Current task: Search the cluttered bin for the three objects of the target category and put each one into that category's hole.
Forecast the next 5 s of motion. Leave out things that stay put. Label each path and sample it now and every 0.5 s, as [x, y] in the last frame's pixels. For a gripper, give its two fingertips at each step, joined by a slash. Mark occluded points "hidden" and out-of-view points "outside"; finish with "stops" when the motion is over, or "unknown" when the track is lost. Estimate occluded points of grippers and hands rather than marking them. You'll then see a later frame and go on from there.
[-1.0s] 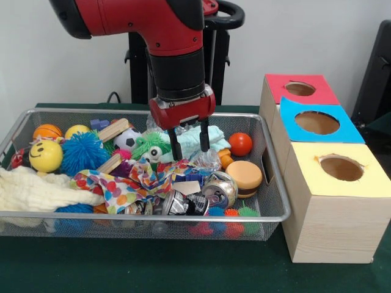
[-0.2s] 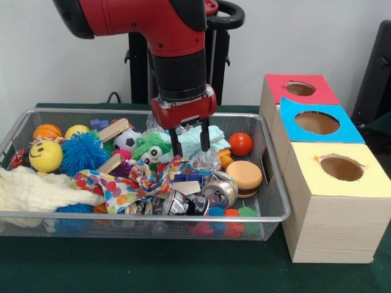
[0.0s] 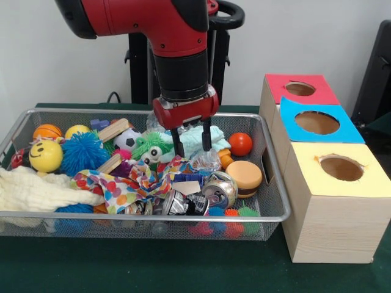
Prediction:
gripper: [204, 150]/[185, 158] [223, 148]/[204, 155] [236, 146]/[216, 154] [235, 151]/[212, 159] [222, 150]/[199, 157] [189, 148]/[165, 154] [181, 147]/[159, 153] [189, 147]/[167, 153] [189, 154]/[167, 161] [188, 166]/[167, 172] [177, 166]/[155, 172]

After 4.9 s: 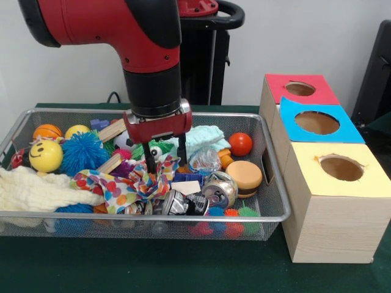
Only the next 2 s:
gripper: [177, 166]/[155, 172] [155, 154]/[131, 159] [147, 142]/[123, 146] [143, 132]/[120, 136] [150, 127]/[130, 131]

